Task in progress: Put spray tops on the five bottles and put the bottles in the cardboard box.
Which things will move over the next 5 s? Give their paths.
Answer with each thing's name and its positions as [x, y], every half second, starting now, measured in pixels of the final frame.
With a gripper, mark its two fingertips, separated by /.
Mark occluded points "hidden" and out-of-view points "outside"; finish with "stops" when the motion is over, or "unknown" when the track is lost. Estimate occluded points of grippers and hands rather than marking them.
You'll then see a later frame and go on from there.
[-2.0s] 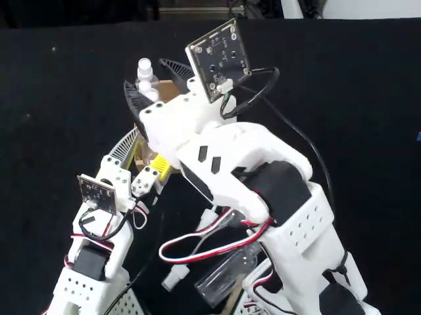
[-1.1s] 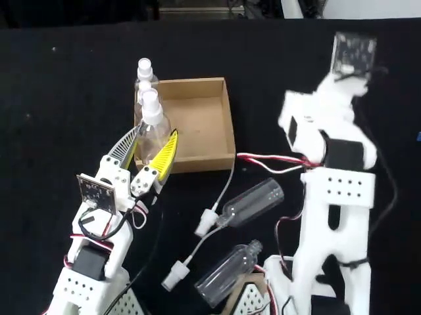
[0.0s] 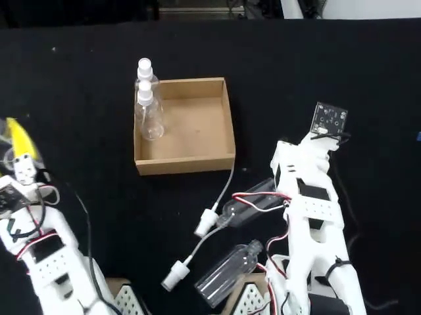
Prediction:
left gripper: [0, 138]/[9, 119] outside outside outside outside outside outside outside outside [4, 170]/[7, 146] [23, 139]/[44, 122]

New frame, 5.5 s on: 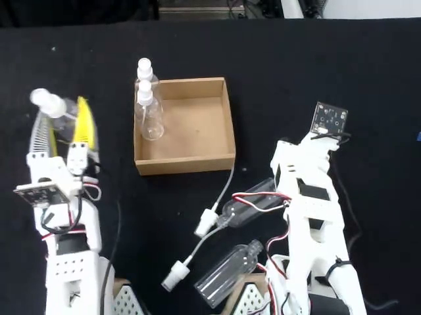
clear bottle with spray top: [62, 116] [115, 122] [132, 123] [136, 123] [139, 123] [140, 125] [139, 126] [138, 128] [139, 127] [142, 129] [143, 131]
left gripper: [42, 108]/[81, 97] [99, 113]/[139, 110] [116, 111]/[155, 112] [121, 110]/[159, 111] [127, 112]/[162, 114] [128, 114]/[161, 116] [128, 116]/[160, 118] [128, 118]/[158, 119] [129, 117]/[159, 118] [131, 119]/[162, 121] [132, 121]/[164, 124]

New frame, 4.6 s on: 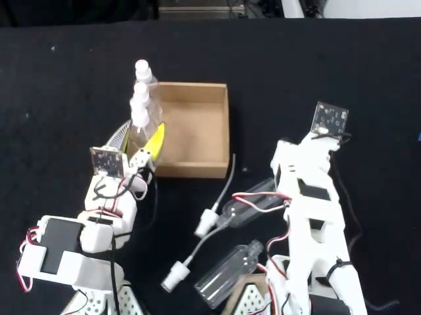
clear bottle with spray top: [143, 130] [143, 131] [146, 139] stops
left gripper: [132, 119]/[163, 122] [132, 121]/[164, 124] [132, 127]/[174, 132] [130, 124]/[174, 130] [127, 122]/[172, 129] [122, 130]/[168, 137] [118, 151]/[165, 158] [113, 169]/[162, 180] [124, 187]/[173, 199] [135, 204]/[183, 219] [135, 205]/[183, 220]
right gripper: [291, 171]/[314, 174] [291, 171]/[314, 174] [291, 171]/[314, 174] [291, 171]/[314, 174] [291, 171]/[314, 174] [291, 171]/[314, 174] [291, 171]/[314, 174] [291, 171]/[314, 174] [288, 191]/[297, 176] [284, 211]/[280, 179] [274, 217]/[264, 184]

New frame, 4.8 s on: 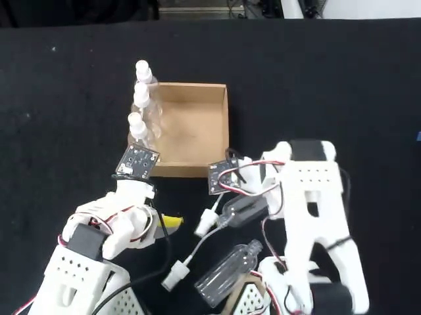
clear plastic bottle: [251, 203] [250, 209] [253, 216] [297, 217] [342, 217] [348, 218] [345, 218] [343, 209] [341, 198] [339, 186] [344, 186]
white spray top with tube: [188, 260] [188, 260] [187, 255] [187, 253] stops
left gripper: [135, 205]/[183, 220] [135, 205]/[183, 220] [135, 205]/[183, 220] [135, 205]/[183, 220] [135, 205]/[183, 220] [135, 205]/[183, 220] [135, 205]/[183, 220] [140, 206]/[187, 223] [147, 209]/[191, 228] [153, 211]/[196, 232] [170, 206]/[210, 229]
right gripper: [276, 215]/[267, 181] [270, 219]/[261, 188] [271, 228]/[270, 202] [306, 230]/[313, 207] [340, 231]/[356, 212] [344, 231]/[363, 214] [340, 231]/[360, 216] [337, 222]/[358, 208] [334, 210]/[356, 197] [331, 198]/[354, 187] [335, 197]/[358, 187]

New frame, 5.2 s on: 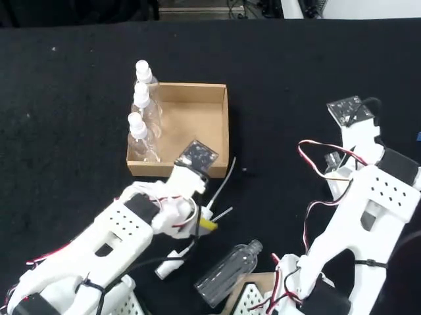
clear plastic bottle: [346, 186] [351, 189] [351, 189] [351, 189] [351, 189] [336, 186] [304, 186] [289, 193] [288, 196] stops
white spray top with tube: [187, 249] [187, 249] [179, 239] [172, 228] [134, 221] [66, 223] [40, 229] [35, 228] [31, 224] stops
left gripper: [178, 203]/[217, 227] [166, 251]/[184, 264] [157, 243]/[172, 255] [149, 235]/[159, 246] [108, 233]/[117, 242] [42, 240]/[53, 247] [22, 244]/[33, 250] [17, 245]/[34, 243] [12, 248]/[33, 237] [7, 242]/[23, 227] [1, 232]/[12, 208]
right gripper: [337, 198]/[360, 188] [342, 200]/[364, 190] [342, 200]/[364, 190] [342, 200]/[364, 190] [342, 200]/[364, 190] [326, 195]/[349, 188] [293, 191]/[317, 189] [278, 197]/[302, 196] stops

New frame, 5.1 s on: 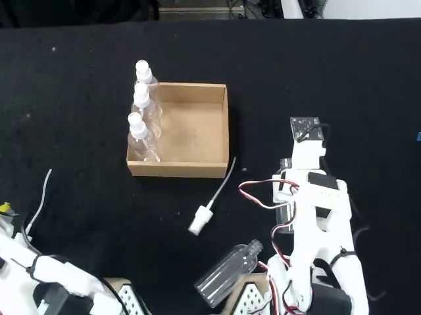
clear plastic bottle: [287, 196] [287, 196] [287, 196] [287, 196] [287, 196] [287, 196] [287, 196] [287, 196] [287, 196] [292, 183] [296, 170]
white spray top with tube: [31, 224] [40, 225] [47, 229] [48, 233] [46, 234] [41, 239] [23, 261] hidden hidden hidden [28, 121]
left gripper: [0, 230]/[9, 205] [16, 227]/[36, 211] [27, 224]/[55, 217] [14, 235]/[48, 215] [6, 257]/[33, 217] [8, 274]/[22, 228] [9, 260]/[14, 247] [25, 235]/[33, 224] [42, 210]/[53, 201] [25, 154]/[32, 144] [7, 98]/[11, 87]
right gripper: [276, 199]/[301, 199] [276, 199]/[301, 199] [276, 199]/[301, 199] [276, 199]/[301, 199] [276, 199]/[301, 199] [276, 199]/[301, 199] [276, 199]/[301, 199] [276, 199]/[301, 199] [276, 199]/[301, 199] [280, 187]/[305, 187] [284, 175]/[309, 175]

